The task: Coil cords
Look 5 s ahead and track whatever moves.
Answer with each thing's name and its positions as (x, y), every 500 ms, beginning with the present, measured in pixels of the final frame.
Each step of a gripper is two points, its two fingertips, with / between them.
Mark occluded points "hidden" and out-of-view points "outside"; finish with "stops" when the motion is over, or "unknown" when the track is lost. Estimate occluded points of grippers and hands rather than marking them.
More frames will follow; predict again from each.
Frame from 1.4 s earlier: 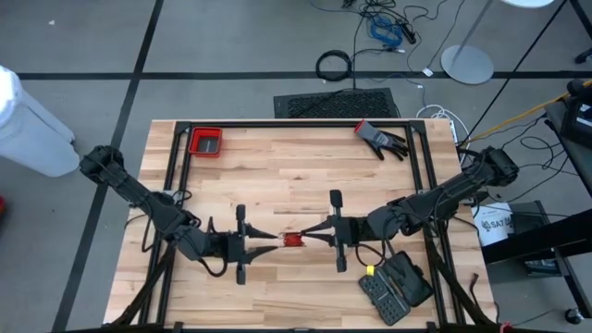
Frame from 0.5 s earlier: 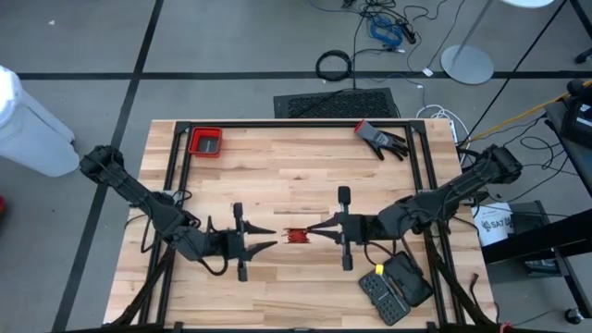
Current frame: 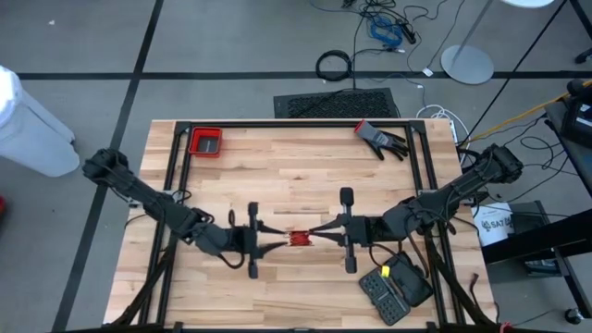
robot's left gripper: (287, 234)/(287, 244) (290, 223)/(291, 232) (289, 220)/(290, 228) (295, 223)/(296, 232) (300, 223)/(300, 232) (298, 221)/(299, 229) (290, 223)/(291, 232) (289, 229)/(290, 238) (290, 227)/(291, 236) (290, 227)/(291, 235) (290, 230)/(290, 231)

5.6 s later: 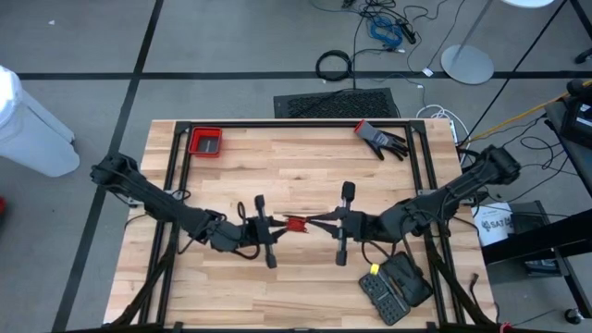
spool of red wire: (296, 224) (294, 212) (292, 202) (293, 201) (293, 201) (296, 202) (294, 205) (290, 214) (290, 224) (295, 235) (298, 239)
robot's left gripper: (298, 224)/(298, 224) (306, 224)/(306, 224) (305, 221)/(305, 221) (306, 222)/(306, 222) (305, 226)/(305, 226) (296, 222)/(296, 222) (285, 217)/(285, 217) (281, 221)/(281, 221) (277, 231)/(277, 231) (282, 236)/(282, 236) (285, 241)/(285, 241)
robot's right gripper: (308, 220)/(308, 220) (303, 208)/(303, 208) (302, 200)/(302, 200) (299, 198)/(299, 198) (303, 198)/(303, 198) (306, 201)/(306, 201) (304, 207)/(304, 207) (298, 219)/(298, 219) (297, 228)/(297, 228) (302, 240)/(302, 240) (304, 246)/(304, 246)

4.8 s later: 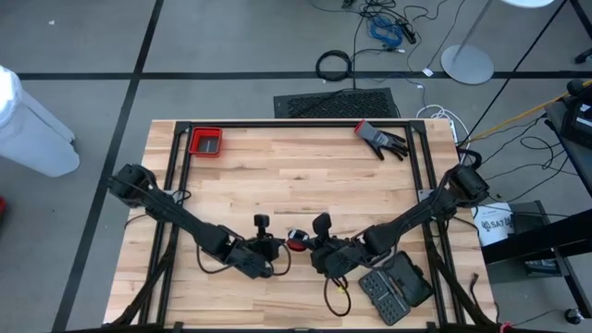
robot's left gripper: (284, 239)/(284, 239) (285, 240)/(285, 240) (287, 239)/(287, 239) (288, 235)/(288, 237) (286, 233)/(285, 243) (277, 231)/(279, 243) (271, 228)/(272, 236) (254, 202)/(254, 203) (242, 219)/(242, 219) (245, 220)/(245, 221) (246, 222)/(246, 222)
robot's right gripper: (304, 242)/(304, 242) (305, 248)/(305, 248) (304, 250)/(304, 250) (302, 251)/(302, 251) (303, 256)/(303, 254) (311, 252)/(311, 249) (323, 230)/(323, 230) (348, 208)/(348, 208) (365, 214)/(365, 214) (366, 220)/(366, 220) (365, 229)/(365, 229)

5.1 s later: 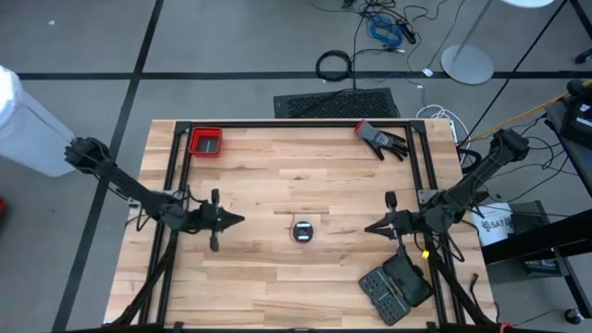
robot's left gripper: (245, 220)/(245, 220) (243, 221)/(243, 222) (237, 214)/(237, 215) (230, 202)/(230, 202) (227, 204)/(227, 204) (227, 197)/(227, 197) (228, 196)/(228, 196) (229, 197)/(229, 197) (232, 192)/(232, 193) stops
robot's right gripper: (365, 230)/(365, 230) (365, 233)/(365, 233) (371, 230)/(371, 230) (374, 225)/(374, 225) (379, 220)/(379, 220) (378, 218)/(378, 218) (375, 213)/(375, 213) (371, 204)/(371, 204) (370, 199)/(370, 199) stops

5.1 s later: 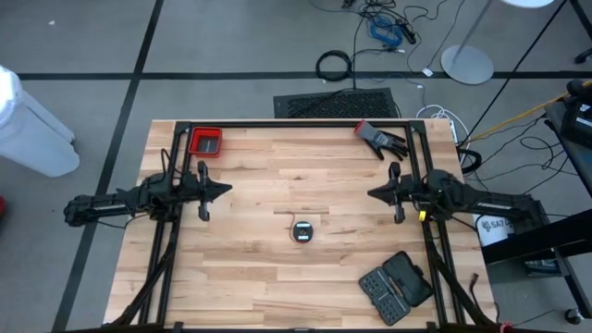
robot's left gripper: (233, 188)/(233, 188) (233, 188)/(233, 188) (233, 188)/(233, 188) (233, 188)/(233, 188) (233, 188)/(233, 188) (233, 188)/(233, 188) (233, 188)/(233, 188) (233, 188)/(233, 188) (233, 190)/(233, 190) (233, 203)/(233, 203) (233, 203)/(233, 203)

